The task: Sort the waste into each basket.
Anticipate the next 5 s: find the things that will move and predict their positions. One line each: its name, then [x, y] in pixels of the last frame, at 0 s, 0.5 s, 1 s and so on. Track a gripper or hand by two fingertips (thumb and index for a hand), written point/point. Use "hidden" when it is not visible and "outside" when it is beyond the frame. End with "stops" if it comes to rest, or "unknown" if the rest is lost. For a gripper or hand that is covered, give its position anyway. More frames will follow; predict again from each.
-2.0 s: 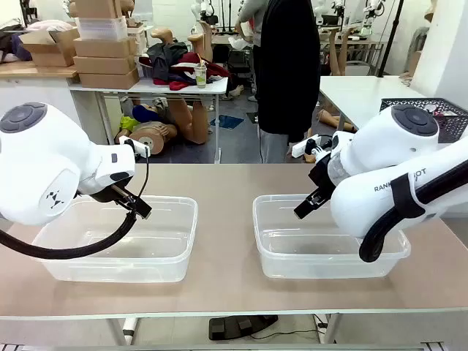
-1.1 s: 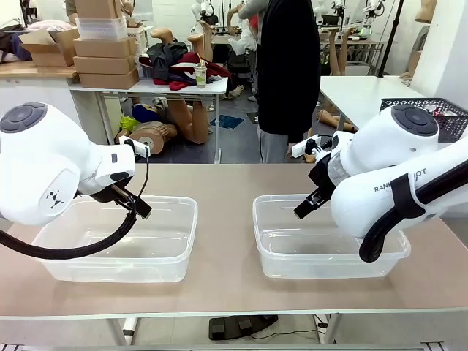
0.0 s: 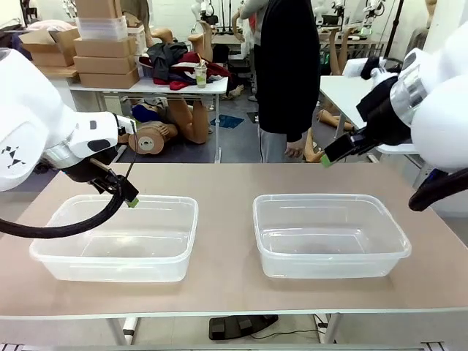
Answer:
dark gray perforated basket: hidden [426, 121] [422, 120] [385, 153] [375, 173] stops
crushed red can: hidden hidden [435, 115] [407, 151] [401, 172] [401, 175] [395, 170] [383, 158] [363, 159] [368, 159] [374, 156]
crushed red can: hidden hidden hidden [400, 184] [403, 191] [402, 193] [390, 187] [362, 171] [352, 161] hidden hidden
large clear plastic bottle: hidden hidden [420, 115] [385, 150] [375, 171] [374, 174] stops
hand on the left: [302, 152]/[297, 156] [284, 144]/[281, 150] [231, 138]/[228, 144] [221, 151]/[218, 158] [230, 157]/[227, 163] [244, 158]/[241, 164] outside [368, 151]/[371, 164] [353, 148]/[352, 156] [359, 161]/[358, 176] [356, 161]/[358, 175]
hand on the right: outside [366, 88]/[375, 87] [379, 103]/[389, 101] [369, 122]/[378, 127] [372, 135]/[381, 145] [374, 137]/[381, 148] outside [374, 142]/[391, 154] [363, 154]/[385, 163] [365, 151]/[386, 159] [361, 151]/[385, 151]
robot's left gripper: [131, 203]/[104, 188] [84, 135]/[72, 144] [33, 117]/[38, 151] [30, 113]/[37, 147] [38, 134]/[32, 160] [17, 191]/outside [12, 188]/outside [22, 206]/outside [36, 220]/[11, 208] [52, 231]/[28, 220] [61, 244]/[45, 238]
robot's right gripper: [356, 151]/[324, 160] [379, 134]/[370, 111] outside [448, 130]/[462, 86] [409, 139]/[407, 99] [249, 203]/[214, 187] [247, 202]/[213, 186] [201, 248]/[161, 247] [211, 246]/[171, 245] [209, 236]/[170, 235] [203, 236]/[176, 236]

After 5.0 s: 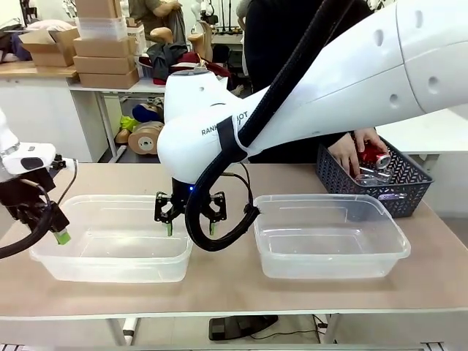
clear plastic bin: [116, 238] [116, 237] [116, 236] [121, 224] [135, 198] [172, 192] [216, 191] [260, 189] [249, 187] stops
crushed red can: [374, 156] [372, 152] [370, 148] [366, 145] [358, 143] [362, 147] [369, 152] [375, 157] [366, 149] [374, 143] [353, 135]
black drink can: hidden hidden hidden [349, 163] hidden hidden hidden [360, 172] hidden hidden hidden
hand on the left: [356, 161]/[358, 175] [357, 154]/[359, 167] [358, 147]/[361, 159] [361, 147]/[363, 159] [366, 157]/[367, 171] [366, 158]/[366, 172] [365, 157]/[364, 169] [363, 156]/[361, 166] outside outside [335, 132]/[343, 138]
hand on the right: [361, 151]/[385, 151] [362, 148]/[382, 155] [363, 144]/[379, 159] [359, 141]/[374, 161] [349, 137]/[366, 158] [356, 140]/[372, 158] [368, 145]/[382, 160] [380, 150]/[391, 162] [367, 143]/[384, 152] [376, 138]/[394, 143] [362, 129]/[374, 141]
robot's left gripper: [61, 244]/[45, 238] [59, 240]/[50, 236] [56, 238]/[53, 237] [50, 237]/[46, 236] [49, 209]/[45, 208] [60, 199]/[55, 199] [81, 205]/[76, 206] [179, 200]/[175, 201] [176, 181]/[171, 181] stops
robot's right gripper: [203, 236]/[176, 236] [200, 240]/[184, 240] [195, 242]/[191, 242] [199, 229]/[196, 229] [224, 190]/[221, 191] [230, 187]/[226, 188] [251, 180]/[247, 180] [335, 171]/[331, 171] [324, 186]/[320, 186] stops

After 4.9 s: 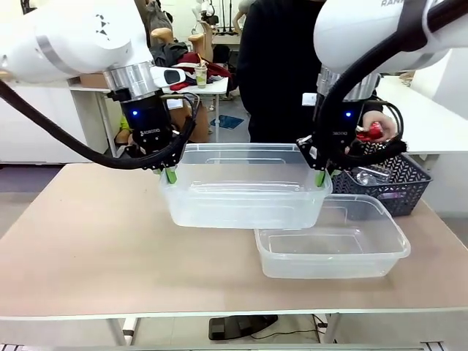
crushed red can: [368, 134] [294, 139] [244, 151] [243, 173] [244, 182] [242, 183] [241, 184] [241, 184] [244, 188] stops
crushed red can: hidden hidden hidden hidden [246, 110] [233, 160] [222, 177] [220, 178] [214, 180] stops
black drink can: hidden hidden hidden hidden hidden [355, 148] [328, 119] [271, 123] [265, 157] [269, 173] [269, 173]
hand on the left: [351, 132]/[355, 139] [271, 133]/[295, 136] [218, 142]/[255, 150] [282, 122]/[294, 132] [262, 103]/[258, 119] [245, 122]/[235, 135] [301, 113]/[297, 125] [269, 117]/[265, 130] [246, 126]/[237, 133] [231, 128]/[225, 134] [216, 127]/[220, 134]
hand on the right: [363, 129]/[377, 141] [355, 129]/[363, 140] [350, 128]/[356, 139] [338, 118]/[343, 129] [348, 145]/[359, 161] [353, 143]/[365, 158] [334, 115]/[338, 127] [348, 114]/[352, 128] [365, 115]/[364, 127] [361, 113]/[359, 125] [343, 110]/[346, 124]

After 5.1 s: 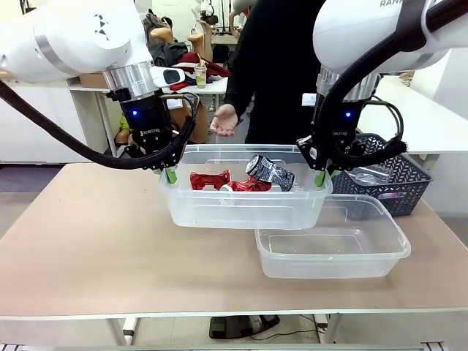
clear plastic bin: [246, 186] [244, 176] [244, 159] [245, 156] [245, 156] [248, 152] [253, 145] [253, 144] [252, 145] [256, 143] [261, 138]
crushed red can: [246, 190] [241, 181] [237, 163] [239, 161] [240, 160] [242, 156] [246, 150] [247, 150] [246, 151] [249, 148] [255, 144]
crushed red can: [211, 181] [209, 173] [217, 155] [218, 153] [218, 152] [220, 148] [223, 142] [223, 141] [223, 142] [226, 140] [233, 136]
black drink can: [269, 173] [268, 167] [263, 148] [266, 146] [266, 146] [267, 142] [268, 135] [268, 135] [268, 136] [270, 134] [275, 130]
hand on the left: [213, 127]/[219, 135] [181, 117]/[190, 148] [197, 126]/[196, 148] [201, 120]/[198, 145] [202, 119]/[199, 145] [203, 117]/[200, 142] [204, 114]/[203, 137] [204, 114]/[203, 137] [204, 115]/[203, 137] [207, 113]/[206, 135] [212, 110]/[211, 132]
hand on the right: [340, 110]/[344, 124] [301, 110]/[290, 152] [295, 126]/[291, 150] [297, 123]/[292, 149] [297, 123]/[292, 149] [297, 120]/[293, 146] [297, 115]/[293, 140] [296, 114]/[293, 140] [296, 115]/[292, 140] [299, 113]/[295, 138] [303, 109]/[300, 134]
robot's left gripper: [174, 182]/[169, 183] [177, 174]/[173, 174] [187, 153]/[184, 153] [190, 150]/[186, 151] [190, 150]/[186, 151] [204, 143]/[177, 148] [207, 108]/[184, 114] [213, 113]/[186, 116] [214, 113]/[187, 117] [213, 113]/[186, 117] [214, 124]/[184, 131]
robot's right gripper: [322, 185]/[319, 185] [316, 172]/[312, 172] [306, 156]/[303, 156] [308, 155]/[305, 155] [308, 155]/[305, 155] [323, 146]/[299, 144] [328, 122]/[297, 117] [330, 112]/[299, 106] [329, 113]/[298, 107] [329, 113]/[298, 107] [361, 121]/[326, 115]

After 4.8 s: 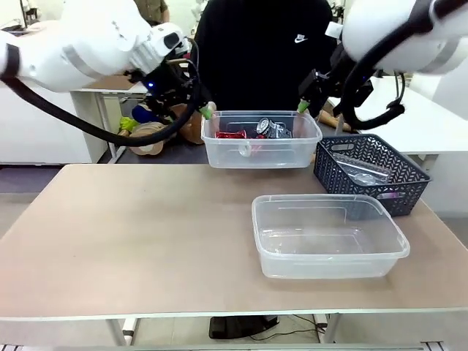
clear plastic bin: [261, 139] [261, 137] [175, 150] [88, 162] [80, 177] stops
clear plastic bin: [329, 236] [329, 236] [329, 236] [329, 236] [329, 236] [329, 236] [327, 236] [324, 235] [324, 235] [314, 206] [288, 197]
crushed red can: [254, 145] [257, 143] [172, 159] [88, 175] [88, 187] stops
crushed red can: [231, 137] [235, 135] [174, 145] [113, 155] [105, 167] stops
black drink can: [274, 131] [277, 129] [175, 151] [72, 173] [69, 193] stops
clear plastic cup: [369, 181] [369, 181] [369, 181] [369, 181] [369, 181] [369, 181] [368, 180] [367, 180] [347, 164] [355, 156] [356, 160]
small plastic bottle with purple label: [385, 192] [385, 192] [385, 192] [385, 192] hidden hidden hidden hidden [368, 179] hidden hidden
large clear plastic bottle: [363, 167] [363, 167] [363, 167] [363, 167] [363, 167] [363, 167] [362, 168] [360, 169] [352, 169] stops
hand on the left: [212, 110]/[211, 132] outside outside [89, 128]/[83, 136] outside outside outside [380, 167]/[380, 181] [356, 141]/[360, 152] [367, 142]/[370, 158] [363, 148]/[365, 164]
hand on the right: [303, 110]/[299, 134] [303, 109]/[301, 133] [280, 115]/[279, 133] [257, 121]/[257, 134] [288, 121]/[283, 129] [296, 110]/[291, 117] [326, 124]/[326, 133] [376, 159]/[385, 170] [367, 170]/[379, 174] [360, 139]/[383, 160] [359, 139]/[380, 157]
robot's left gripper: [210, 117]/[182, 122] [240, 163]/[206, 168] [256, 204]/[219, 205] [260, 211]/[222, 212] [275, 240]/[238, 237] [269, 242]/[239, 239] [258, 244]/[251, 243] [257, 243]/[252, 243] [256, 242]/[253, 241] [235, 207]/[232, 207] [187, 170]/[184, 170]
robot's right gripper: [334, 115]/[302, 108] [437, 165]/[397, 166] [455, 196]/[414, 204] [435, 216]/[395, 220] [414, 235]/[377, 237] [406, 236]/[377, 236] [393, 238]/[385, 238] [392, 238]/[387, 238] [391, 238]/[388, 238] [390, 214]/[386, 214] [337, 180]/[333, 179]

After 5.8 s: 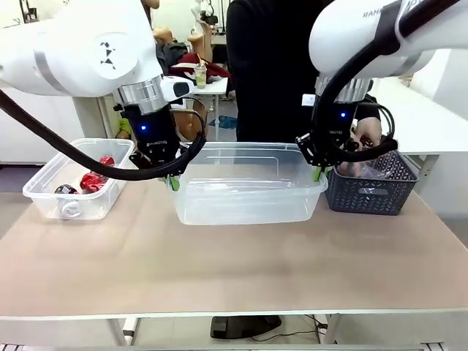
clear plastic cup: [356, 167] [357, 159] [350, 132] [302, 156] [274, 173] [274, 177] [276, 177] [278, 178] stops
small plastic bottle with purple label: [369, 171] [368, 171] [374, 170] [373, 169] [339, 139] [285, 108] [274, 145] [265, 175] stops
large clear plastic bottle: [356, 170] [356, 170] [356, 170] [356, 170] [356, 170] [342, 153] [305, 111] [273, 84] [259, 118] [244, 153] [235, 173]
hand on the left: [357, 159]/[357, 175] [353, 144]/[353, 157] [344, 121]/[347, 133] [292, 135]/[303, 139] [269, 119]/[284, 128] [280, 83]/[290, 104] [276, 82]/[275, 99] [270, 85]/[260, 99] [251, 104]/[243, 114] [232, 122]/[226, 129] [221, 132]/[215, 138]
hand on the right: [358, 140]/[374, 151] [361, 144]/[374, 164] [352, 123]/[355, 137] [357, 141]/[368, 153] [337, 127]/[346, 145] [302, 90]/[300, 115] [299, 85]/[294, 105] [300, 83]/[294, 98] [322, 93]/[317, 107] [343, 104]/[340, 116] [356, 110]/[354, 121]

